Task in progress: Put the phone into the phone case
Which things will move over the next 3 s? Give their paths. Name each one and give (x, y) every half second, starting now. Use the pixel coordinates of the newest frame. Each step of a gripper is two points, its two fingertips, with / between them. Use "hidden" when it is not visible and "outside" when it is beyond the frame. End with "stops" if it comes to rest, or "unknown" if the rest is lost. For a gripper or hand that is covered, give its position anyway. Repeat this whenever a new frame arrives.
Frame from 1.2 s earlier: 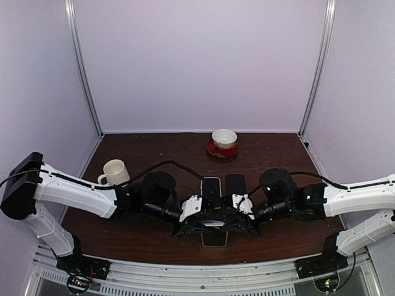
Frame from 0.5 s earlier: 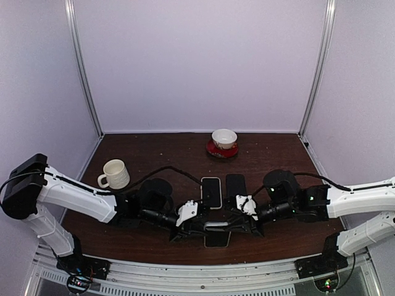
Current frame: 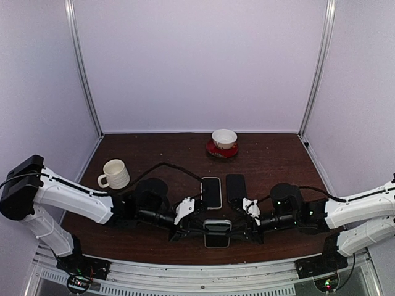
phone in clear case: (217, 234) (218, 236) (216, 223) (206, 236) (207, 238) (210, 239) (212, 239)
left gripper: (208, 232)/(205, 225) (209, 227)/(206, 221) (207, 220)/(205, 217) (161, 183)/(159, 180) (153, 188)/(152, 185) (147, 191)/(146, 189) (143, 194)/(142, 191)
right gripper: (226, 234)/(230, 228) (224, 234)/(231, 231) (222, 220)/(228, 219) (215, 230)/(217, 223) (215, 228)/(216, 222) (216, 225)/(216, 219) (217, 223)/(216, 218)

